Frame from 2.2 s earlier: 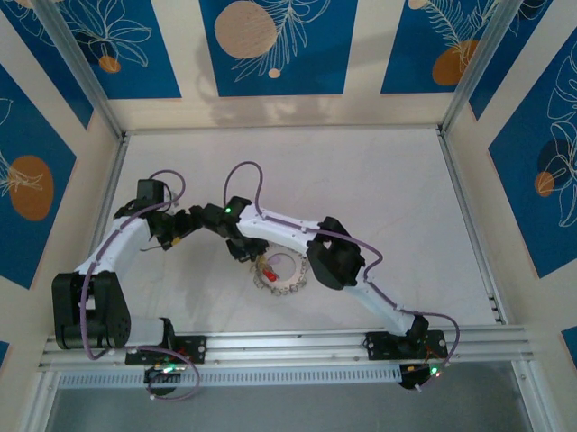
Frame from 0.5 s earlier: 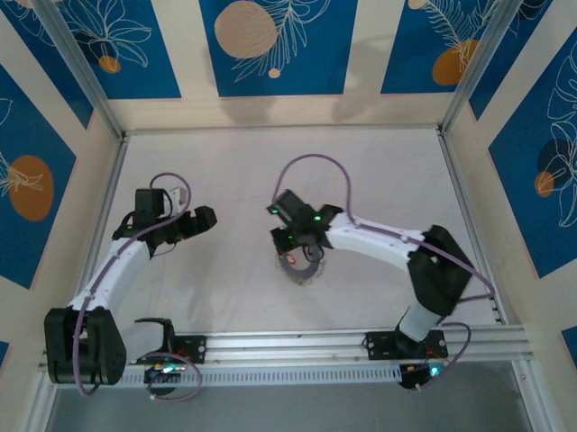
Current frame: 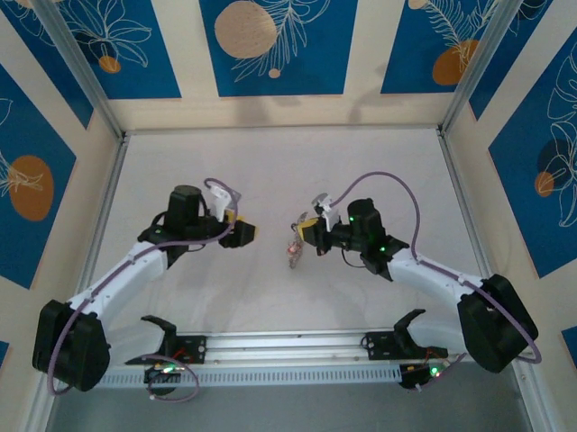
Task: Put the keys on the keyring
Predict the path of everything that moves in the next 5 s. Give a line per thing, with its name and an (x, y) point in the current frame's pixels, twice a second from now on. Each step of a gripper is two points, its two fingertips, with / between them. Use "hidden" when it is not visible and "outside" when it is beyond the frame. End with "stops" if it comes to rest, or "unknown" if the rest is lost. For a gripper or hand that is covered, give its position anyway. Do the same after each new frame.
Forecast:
large metal keyring disc: (297, 240) (297, 248) (295, 251) (294, 253) (295, 253) (297, 252) (296, 254) stops
key with red tag: (292, 249) (301, 254) (301, 256) (296, 258) (302, 258) (304, 257) (301, 260) (296, 264) stops
key with black tag: (295, 227) (288, 247) (286, 251) (285, 255) (288, 255) (288, 255) hidden hidden hidden hidden hidden
robot's left gripper: (243, 220)/(257, 228) (270, 224)/(275, 239) (282, 227)/(284, 241) (286, 234)/(288, 245) (287, 242)/(287, 242) (287, 243)/(287, 243) (287, 245)/(287, 245) (286, 248)/(286, 248) (284, 247)/(284, 253) (289, 244)/(290, 250) (289, 248)/(289, 250)
robot's right gripper: (298, 228)/(298, 227) (296, 231)/(296, 230) (294, 236)/(294, 236) (290, 238)/(290, 237) (289, 240)/(289, 239) (290, 241)/(290, 241) (293, 246)/(293, 244) stops

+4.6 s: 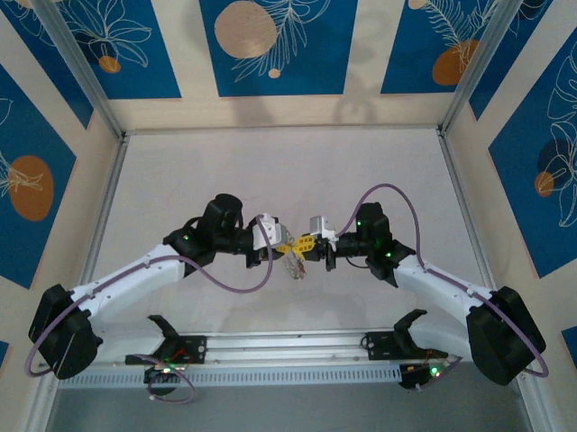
large metal keyring disc: (292, 257) (292, 255) (293, 256) (291, 255) (291, 256) (293, 258) (294, 255) (286, 256) (285, 264) (287, 272) (281, 275)
key with red tag: (299, 266) (297, 265) (297, 265) (297, 264) (297, 264) (297, 266) (298, 267) (290, 264) (289, 276) (290, 281) (283, 286)
robot's left gripper: (290, 245)/(290, 249) (289, 248)/(289, 250) (289, 247)/(290, 254) (286, 249)/(287, 256) (286, 250)/(286, 252) (288, 251)/(288, 255) (286, 252)/(286, 252) (278, 252)/(278, 252) (279, 263)/(279, 263) stops
robot's right gripper: (293, 248)/(293, 247) (293, 248)/(293, 248) (293, 247)/(293, 247) (292, 248)/(292, 248) (291, 250)/(291, 250) (291, 252)/(291, 251) (290, 251)/(290, 251) (293, 256)/(293, 247) (294, 258)/(293, 242) (285, 264)/(285, 260) (288, 263)/(287, 255)

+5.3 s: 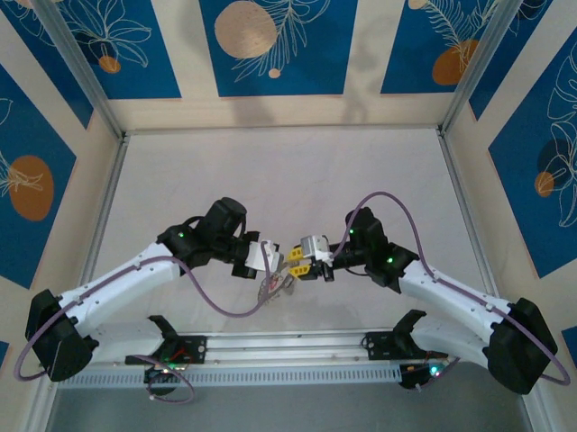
large metal keyring disc: (275, 280) (286, 274) (283, 278) (280, 280) (281, 279) (283, 281) (285, 290) stops
key with red tag: (272, 290) (288, 283) (287, 283) (287, 282) (290, 282) (290, 282) (290, 288) (286, 289) (286, 290) (288, 289) (291, 288)
robot's left gripper: (279, 264)/(279, 264) (281, 265)/(281, 265) (281, 266)/(281, 266) (277, 263)/(277, 263) (277, 260)/(277, 267) (279, 259)/(279, 269) (284, 267)/(284, 267) (282, 267)/(282, 267) (281, 268)/(281, 268) (289, 270)/(288, 272) (286, 267)/(286, 267)

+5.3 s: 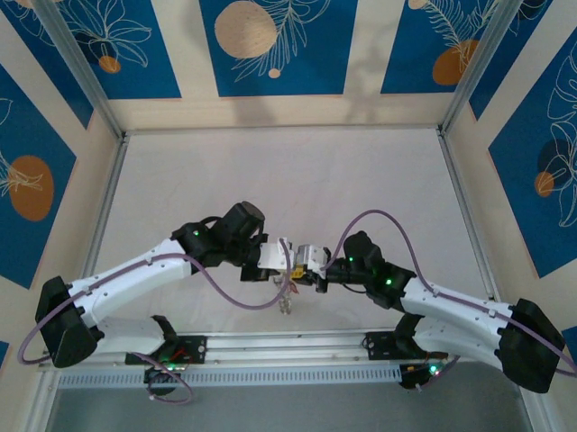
key with red tag: (293, 287) (288, 289) (283, 287) (286, 288) (289, 289) (287, 289) (286, 289) (287, 289) (285, 291) (286, 294) (287, 297)
key with black tag: (278, 281) (274, 281) (273, 283) (273, 284) (273, 286) (268, 288) (267, 289) (273, 286) (273, 286) hidden hidden
robot's left gripper: (283, 268)/(283, 268) (278, 270)/(278, 270) (275, 269)/(275, 270) (284, 267)/(284, 271) (283, 267)/(283, 267) (282, 271)/(282, 271) (282, 270)/(282, 270) (281, 271)/(281, 271) (280, 277)/(280, 277) (277, 280)/(277, 280) (276, 283)/(276, 283)
robot's right gripper: (286, 271)/(287, 265) (283, 270)/(284, 266) (282, 267)/(282, 267) (289, 267)/(289, 267) (290, 269)/(291, 265) (288, 272)/(289, 267) (290, 277)/(291, 268) (291, 278)/(291, 278) (289, 284)/(290, 277) (290, 281)/(291, 266) (286, 283)/(286, 274)

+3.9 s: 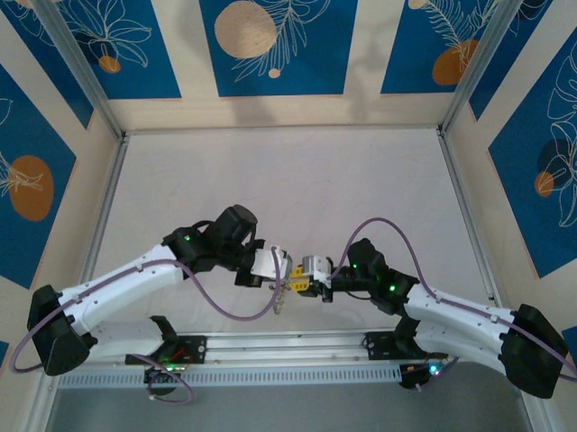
large metal keyring disc: (282, 285) (282, 289) (281, 292) (280, 295) (279, 295) (278, 299) (276, 298) (278, 295) (279, 289) (281, 282) (281, 278)
key with red tag: (285, 290) (286, 293) (287, 296) (288, 300) (279, 305) (281, 304) (280, 305) (282, 300) (284, 292) (283, 287) (283, 285)
robot's left gripper: (281, 275)/(281, 275) (278, 280)/(278, 280) (276, 283)/(276, 283) (276, 284)/(276, 284) (277, 285)/(277, 285) (276, 288)/(276, 288) (276, 287)/(276, 287) (277, 282)/(277, 282) (277, 277)/(277, 277) (280, 266)/(279, 270) (278, 265)/(278, 265)
robot's right gripper: (290, 284)/(290, 277) (289, 280)/(290, 266) (288, 290)/(288, 274) (287, 268)/(289, 260) (295, 282)/(295, 263) (290, 268)/(295, 255) (292, 279)/(293, 264) (286, 288)/(285, 279) (281, 277)/(282, 277) (284, 270)/(285, 269) (284, 270)/(285, 263)

